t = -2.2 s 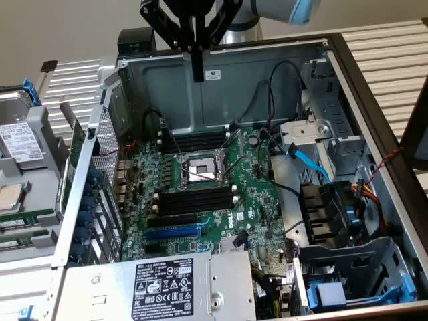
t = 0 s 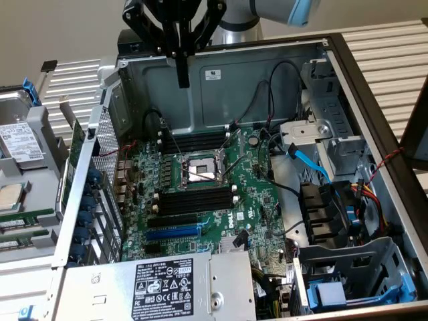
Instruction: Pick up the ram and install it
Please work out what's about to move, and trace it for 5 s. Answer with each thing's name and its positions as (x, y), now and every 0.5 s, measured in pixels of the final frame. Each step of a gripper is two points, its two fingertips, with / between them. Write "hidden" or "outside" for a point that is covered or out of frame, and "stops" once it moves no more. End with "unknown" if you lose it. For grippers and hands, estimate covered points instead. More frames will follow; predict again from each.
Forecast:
black two-finger gripper: (182, 88)/(187, 87) (170, 93)/(176, 93) (158, 98)/(164, 98) (147, 105)/(152, 105) (134, 111)/(140, 111) (122, 116)/(127, 116) (109, 121)/(115, 121) (97, 126)/(103, 125) (84, 130)/(91, 129) (67, 137)/(74, 136) (50, 143)/(57, 142)

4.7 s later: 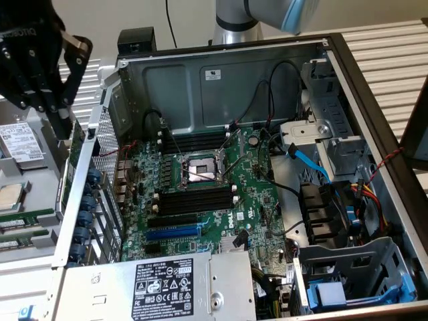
black two-finger gripper: (60, 140)/(67, 138) (43, 145)/(50, 144) (29, 147)/(35, 147) (15, 148)/(22, 148) (8, 148)/(12, 147) (0, 148)/(1, 146) outside outside outside outside outside

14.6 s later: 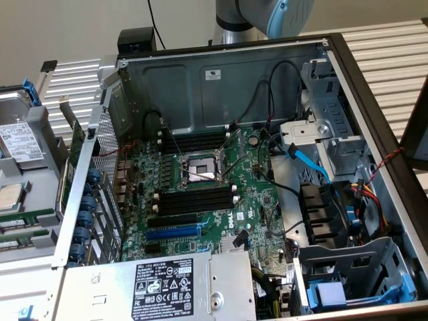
black two-finger gripper: outside outside outside outside outside outside outside (1, 199)/(7, 181) (2, 206)/(8, 189) (4, 213)/(10, 196) (6, 220)/(12, 201)

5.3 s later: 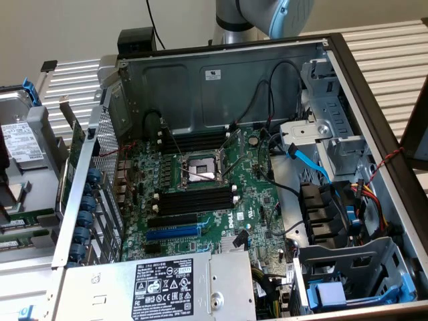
black two-finger gripper: (7, 223)/(13, 205) (9, 228)/(15, 209) (11, 234)/(17, 214) (14, 238)/(19, 219) (17, 242)/(21, 224) (20, 245)/(23, 228) (21, 244)/(24, 230) (21, 243)/(24, 233) (22, 242)/(24, 235) (21, 239)/(23, 233) (19, 234)/(20, 229)

